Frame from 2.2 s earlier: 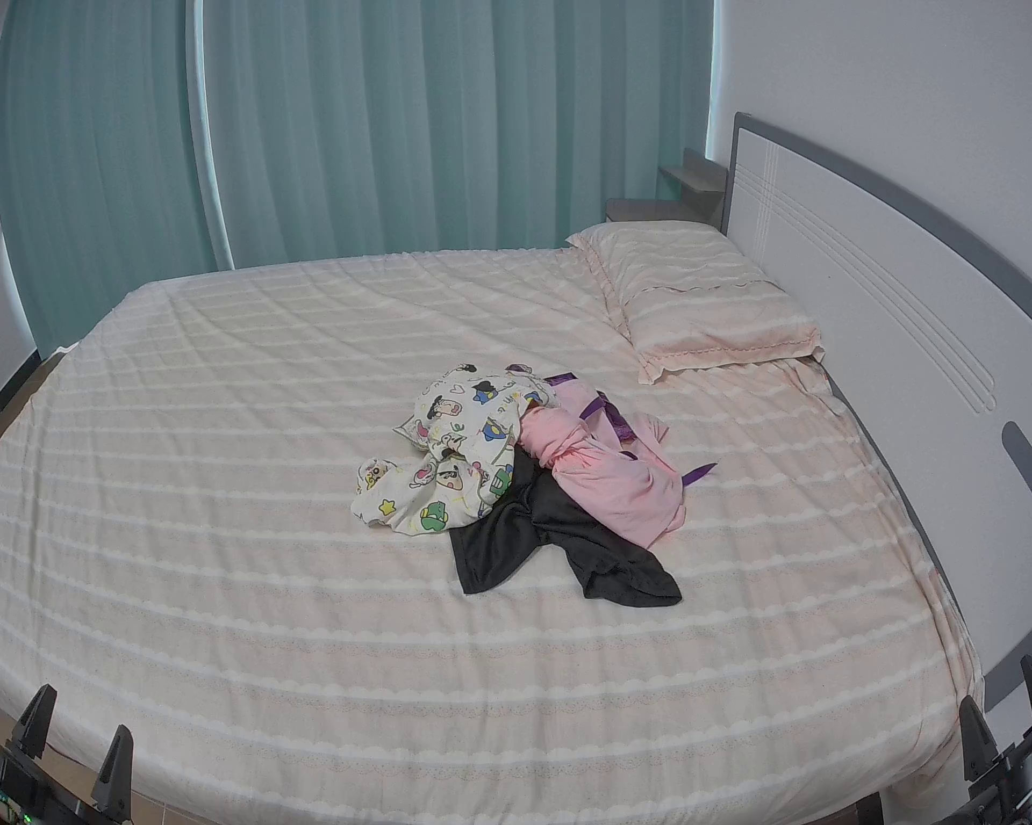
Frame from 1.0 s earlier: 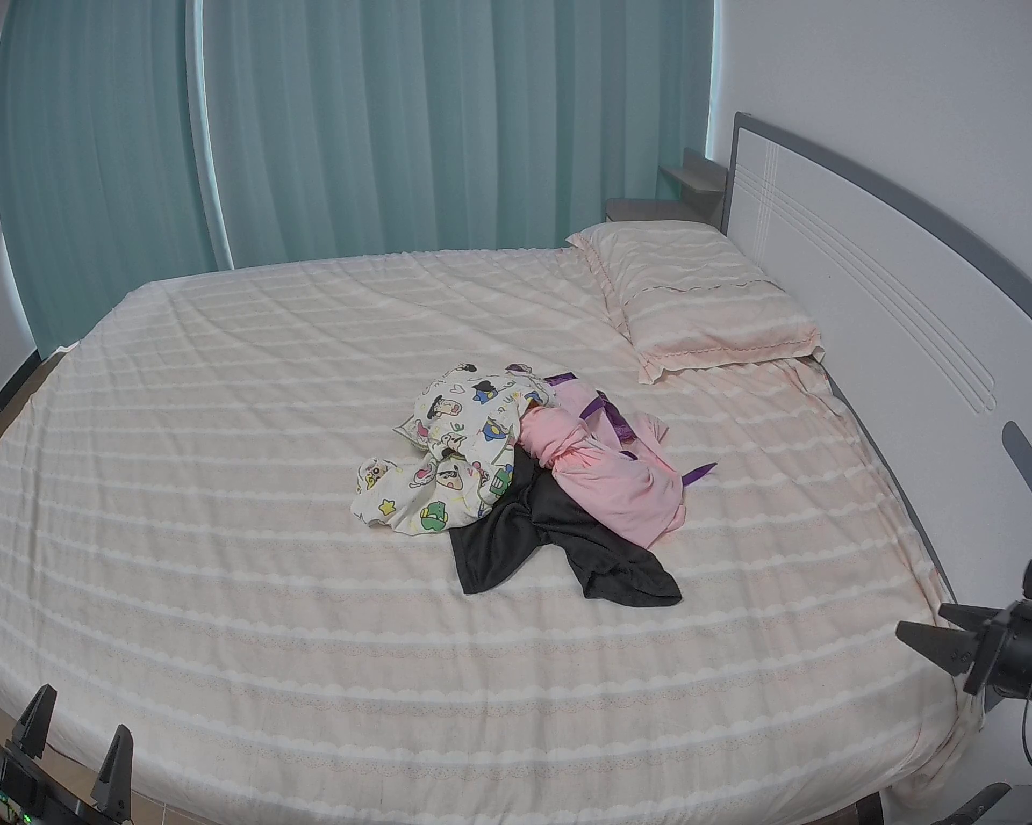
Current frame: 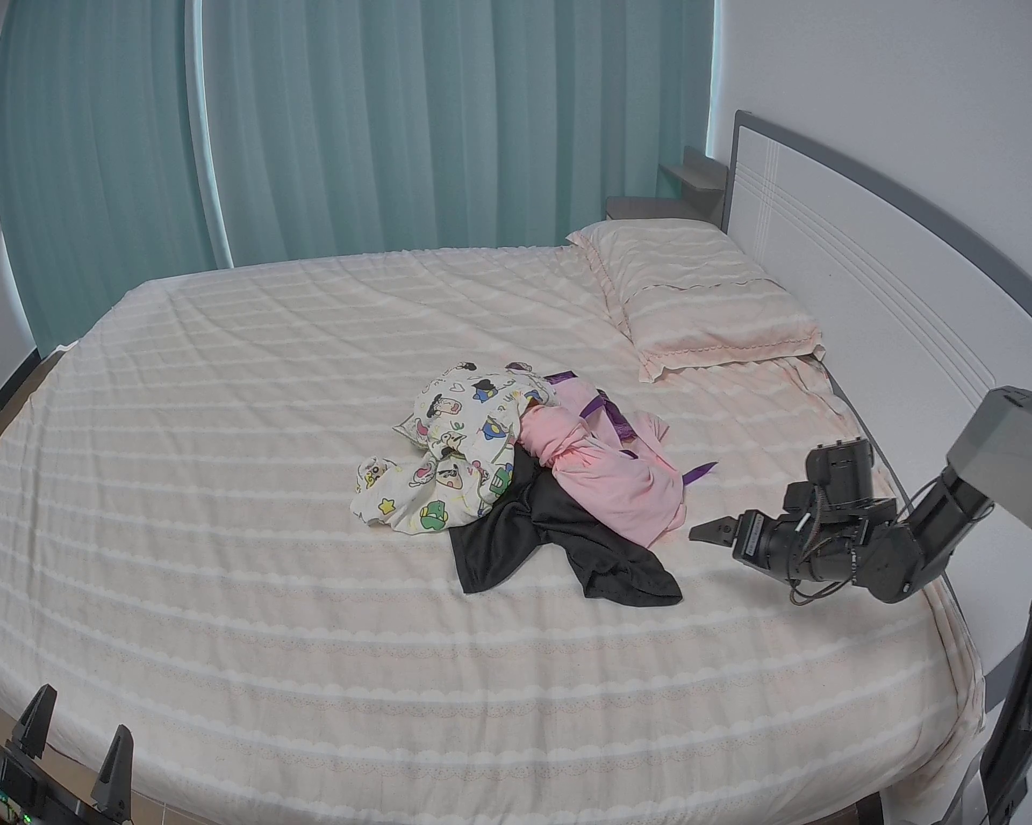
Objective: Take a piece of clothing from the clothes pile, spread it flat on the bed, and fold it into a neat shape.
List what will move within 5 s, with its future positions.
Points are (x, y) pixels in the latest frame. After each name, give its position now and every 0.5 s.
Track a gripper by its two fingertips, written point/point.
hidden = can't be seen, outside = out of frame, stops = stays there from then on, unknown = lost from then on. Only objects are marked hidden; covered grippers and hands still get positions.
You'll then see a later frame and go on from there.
robot's left gripper: (52, 688)/(123, 727) (52, 688)/(123, 727) (52, 688)/(123, 727) (52, 688)/(123, 727) (55, 689)/(127, 731) (25, 661)/(85, 700) (111, 653)/(177, 702) (222, 624)/(291, 643) (355, 591)/(426, 571) (439, 573)/(504, 550) (459, 568)/(517, 545)
robot's right gripper: (693, 532)/(745, 559) (630, 546)/(686, 564) (606, 558)/(654, 570) (641, 575)/(644, 577) (651, 580)/(653, 583) (654, 591)/(656, 593) (653, 597)/(655, 600) stops

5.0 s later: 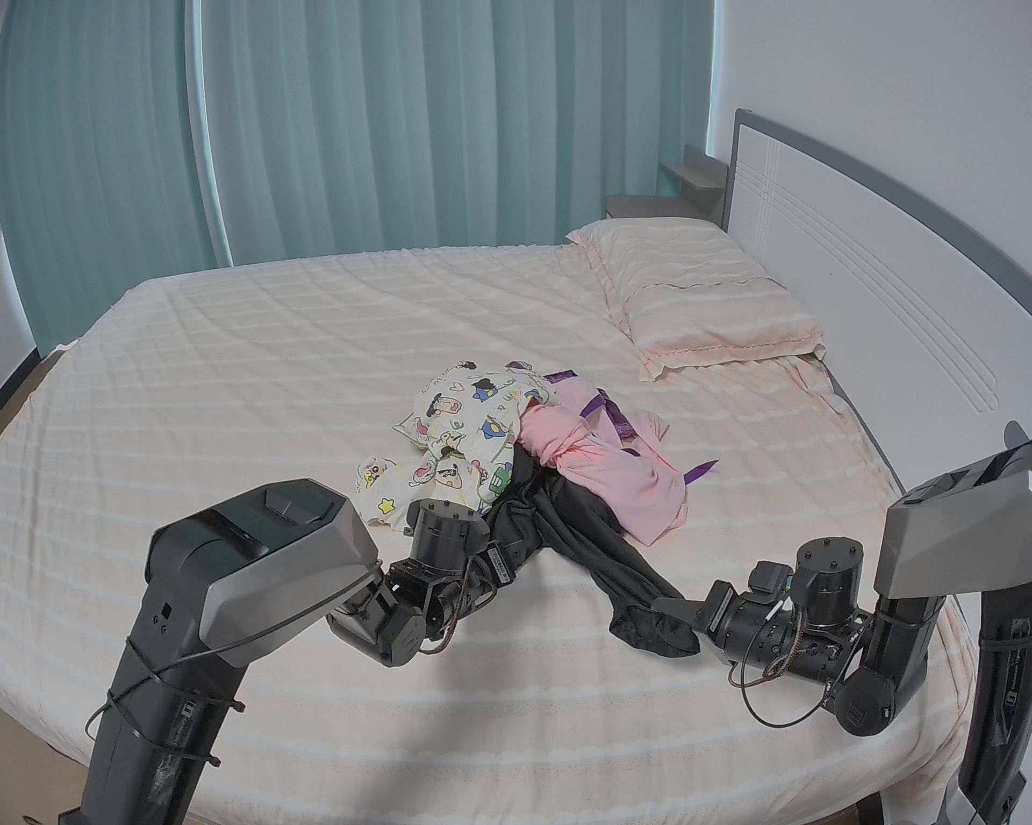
black T-shirt: (558, 540) (555, 541) (552, 526) (564, 544) (567, 564) (558, 562) (546, 548) (542, 551) (548, 558) (559, 568) (571, 580)
robot's left gripper: (459, 568)/(517, 545) (464, 567)/(468, 565) (430, 504)/(435, 501) (335, 394)/(339, 390) (318, 463)/(321, 458) (318, 514)/(321, 509) (315, 517)/(318, 512) (307, 512)/(309, 508) (306, 509)/(308, 505) stops
robot's right gripper: (657, 602)/(659, 604) (658, 602)/(660, 604) (664, 555)/(666, 557) (789, 349)/(789, 354) (773, 434)/(773, 438) (764, 454)/(764, 458) (763, 456)/(763, 459) (758, 454)/(758, 457) (763, 450)/(763, 454) (758, 456)/(758, 459) (750, 465)/(750, 468)

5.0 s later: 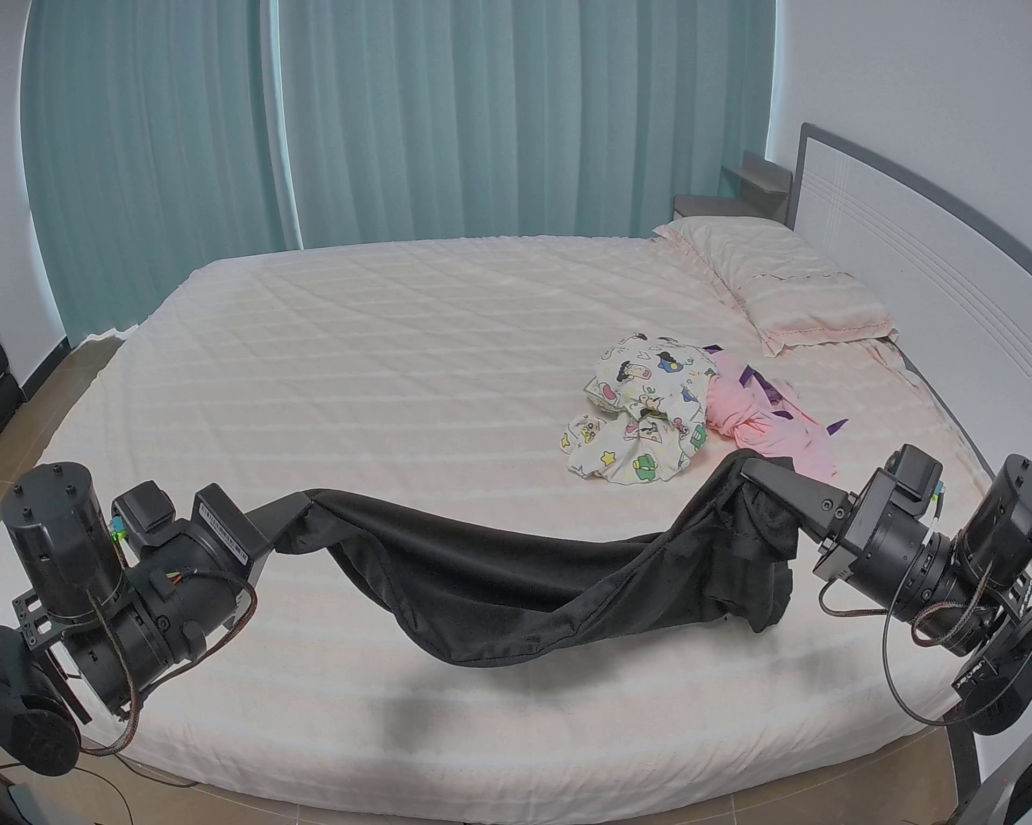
black T-shirt: (571, 580) (578, 586) (580, 591) (583, 598) (577, 593) (618, 588) (672, 588) (626, 580) (606, 543) (603, 551) (598, 584)
robot's left gripper: (302, 505)/(304, 501) (302, 506)/(304, 502) (302, 509)/(304, 505) (306, 512)/(308, 508) (315, 526)/(318, 521) (298, 515)/(300, 511) (222, 448)/(222, 442) (268, 473)/(270, 467) (296, 435)/(298, 430) (322, 417)/(324, 411) (349, 431)/(352, 427)
robot's right gripper: (750, 465)/(750, 468) (750, 468)/(749, 471) (751, 467)/(751, 470) (753, 471)/(753, 474) (769, 479)/(768, 482) (846, 495)/(841, 496) (987, 207)/(979, 213) (865, 212)/(863, 218) (842, 235)/(841, 240) (831, 209)/(830, 214) (783, 251)/(784, 255)

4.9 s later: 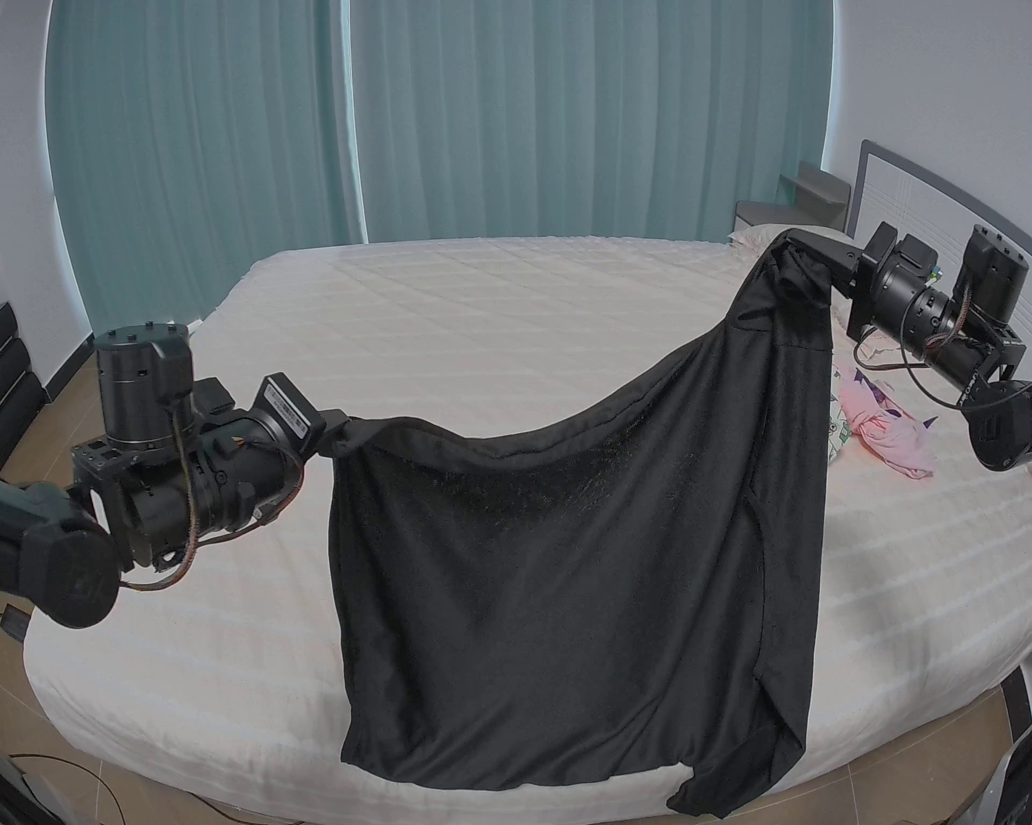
black T-shirt: (598, 575) (597, 620) (585, 640) (573, 660) stops
robot's left gripper: (341, 425)/(344, 420) (372, 467)/(375, 463) (384, 487)/(387, 484) (352, 517)/(394, 456) (340, 532)/(381, 470) (323, 608)/(369, 543) (325, 641)/(372, 577) stops
robot's right gripper: (793, 238)/(793, 242) (763, 309)/(764, 314) (731, 321)/(732, 325) (689, 343)/(718, 391) (699, 426)/(741, 466) (703, 557)/(760, 577) (735, 657)/(802, 639) (724, 692)/(791, 661) (739, 694)/(770, 679) (793, 663)/(796, 661) (787, 664)/(843, 643)

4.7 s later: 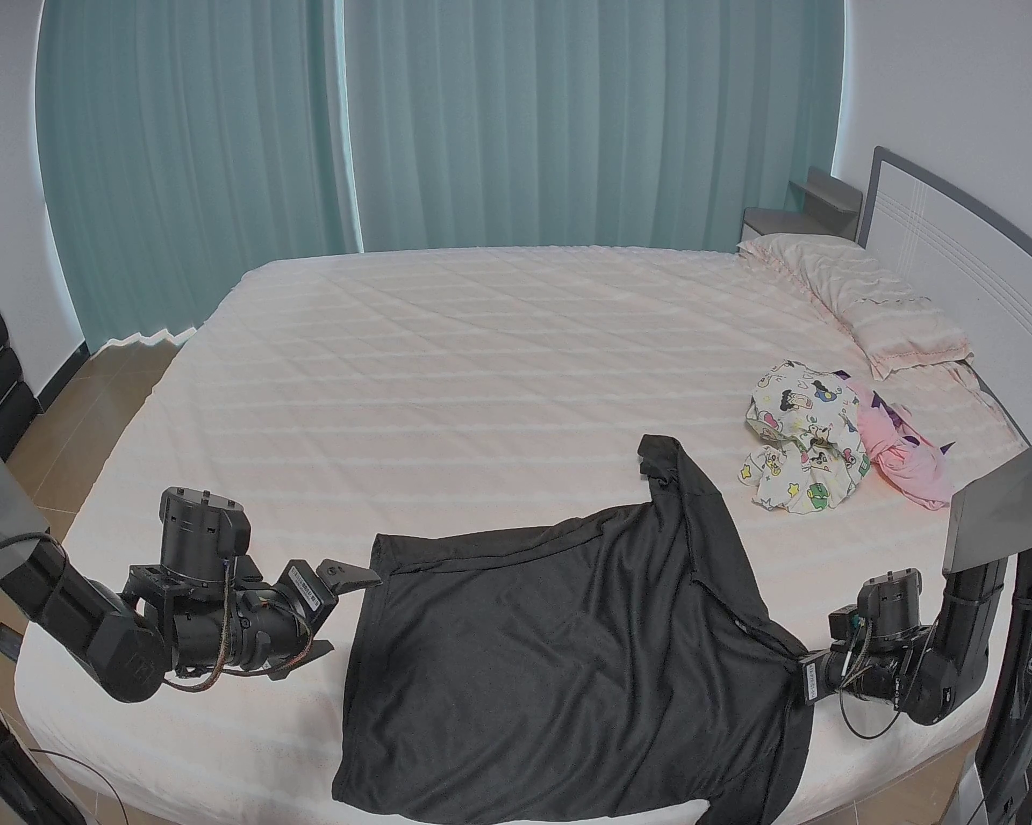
black T-shirt: (576, 662) (576, 662) (576, 662) (576, 662) (579, 659) (583, 655) (586, 653) (586, 638) (585, 607) (585, 595) (593, 596)
robot's left gripper: (330, 644)/(376, 581) (328, 647)/(374, 585) (336, 660)/(381, 599) (345, 675)/(391, 613) (344, 677)/(390, 617) (341, 675)/(385, 614) (333, 665)/(374, 602) (333, 674)/(374, 612) (342, 697)/(389, 639) (353, 713)/(405, 659) (355, 714)/(406, 660)
robot's right gripper: (804, 657)/(808, 655) (791, 636)/(853, 616) (730, 563)/(794, 554) (694, 561)/(722, 559) (737, 540)/(740, 540) (790, 531)/(793, 532) (782, 508)/(822, 538) (795, 557)/(837, 587) (779, 604)/(827, 621) (766, 596)/(809, 620) (801, 616)/(803, 617)

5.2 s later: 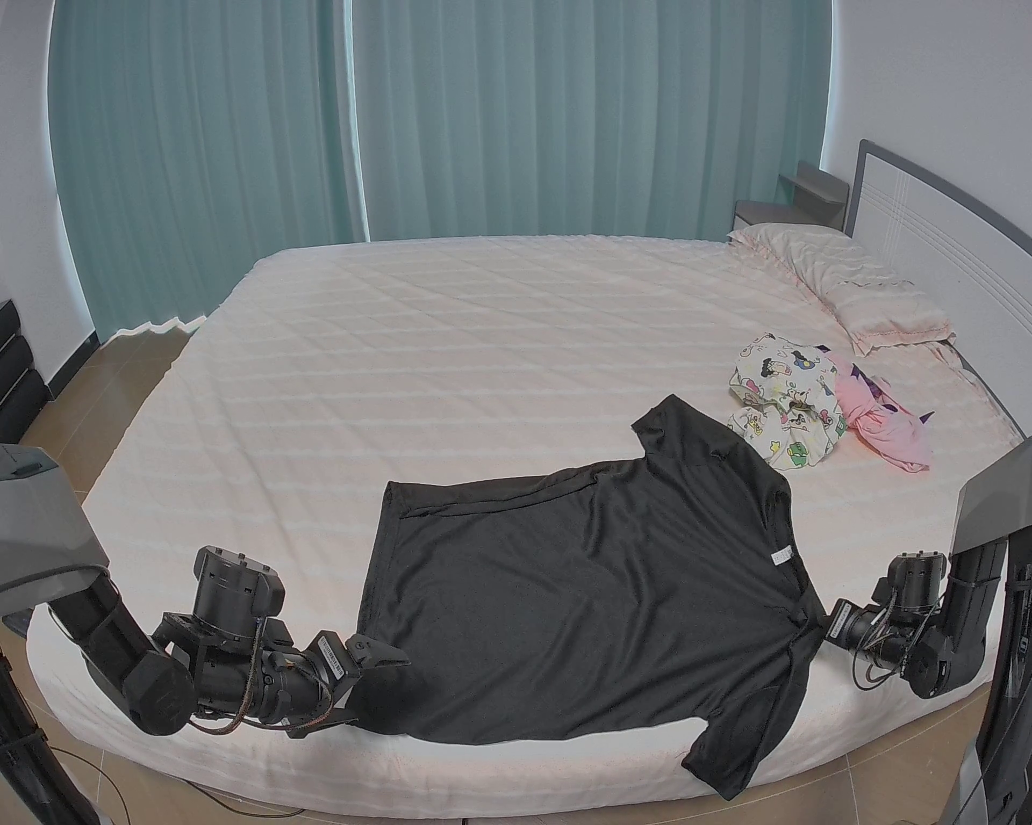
black T-shirt: (598, 596) (601, 598) (601, 598) (601, 598) (587, 606) (584, 606) (584, 606) (585, 633) (589, 659) (572, 668) (566, 672)
robot's left gripper: (353, 713)/(405, 660) (334, 713)/(392, 669) (337, 721)/(405, 688) (364, 718)/(369, 716) (318, 742)/(322, 741) (289, 741)/(345, 732) (298, 711)/(369, 688) (310, 697)/(377, 666) (312, 699)/(380, 668) (321, 696)/(387, 661) (347, 617)/(405, 569)
robot's right gripper: (825, 619)/(827, 621) (815, 606)/(853, 626) (815, 596)/(857, 620) (821, 586)/(862, 610) (824, 583)/(864, 607) (824, 581)/(865, 606) (825, 579)/(866, 604) (824, 580)/(865, 604) stops

